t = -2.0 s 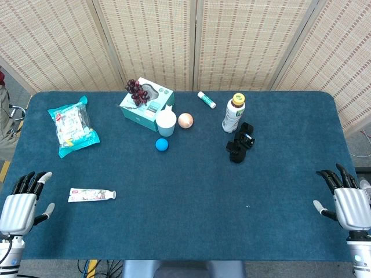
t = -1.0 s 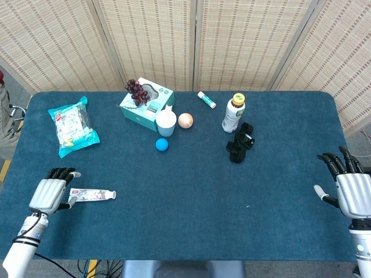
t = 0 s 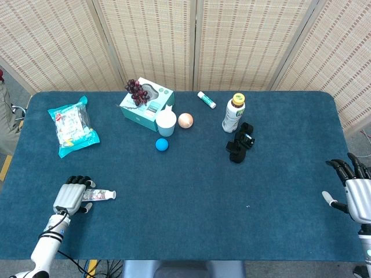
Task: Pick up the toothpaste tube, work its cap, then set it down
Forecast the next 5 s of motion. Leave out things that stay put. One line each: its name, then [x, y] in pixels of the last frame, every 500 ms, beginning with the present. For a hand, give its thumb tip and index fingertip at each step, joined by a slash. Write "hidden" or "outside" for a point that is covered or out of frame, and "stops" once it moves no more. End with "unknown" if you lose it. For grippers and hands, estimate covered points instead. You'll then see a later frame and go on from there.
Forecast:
white toothpaste tube: [92, 195] [91, 196] [91, 197] [92, 194] [96, 187] [106, 180] [120, 176] [130, 175] [134, 174] [137, 174] [139, 174]
left robot hand: [91, 204]/[94, 186] [93, 204]/[95, 189] [93, 203]/[94, 190] [94, 199]/[95, 187] [97, 190]/[98, 181] [106, 184]/[108, 174] [120, 180]/[122, 169] [131, 178]/[133, 168] [135, 177]/[137, 167] [139, 178]/[140, 167] [140, 177]/[142, 166]
right robot hand: [323, 192]/[326, 162] [327, 194]/[330, 164] [328, 195]/[331, 165] [327, 196]/[331, 166] [316, 193]/[316, 164] [282, 184]/[273, 164] [236, 181]/[219, 169] [199, 188]/[187, 174] [185, 188]/[176, 176] [176, 186]/[168, 173] [171, 184]/[163, 171]

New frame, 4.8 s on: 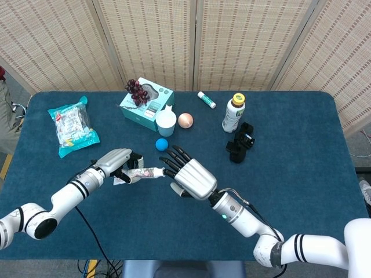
white toothpaste tube: [139, 174] [139, 173] [137, 173] [136, 172] [135, 171] [135, 172] [136, 174] [134, 174] [132, 179] stops
left robot hand: [140, 177]/[142, 167] [141, 176]/[142, 166] [141, 176]/[142, 165] [141, 176]/[141, 165] [139, 175]/[140, 164] [139, 175]/[140, 164] [140, 177]/[141, 166] [139, 177]/[140, 166] [136, 182]/[137, 171] [133, 181]/[135, 171] [124, 183]/[131, 173]
right robot hand: [172, 184]/[164, 171] [169, 183]/[161, 170] [168, 180]/[160, 169] [170, 179]/[163, 167] [173, 177]/[166, 165] [174, 176]/[167, 164] [173, 174]/[166, 163] [173, 175]/[166, 163] [197, 168]/[191, 156] [233, 166]/[228, 153] [245, 168]/[241, 154]

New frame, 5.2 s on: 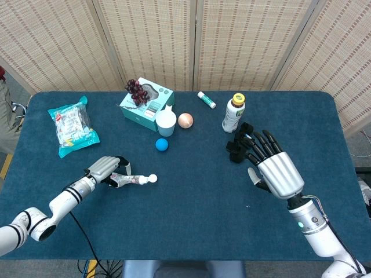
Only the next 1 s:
left robot hand: [121, 184]/[129, 174] [117, 169]/[128, 156] [74, 174]/[75, 153]
right robot hand: [250, 169]/[246, 154] [263, 168]/[259, 154] [303, 182]/[300, 149]

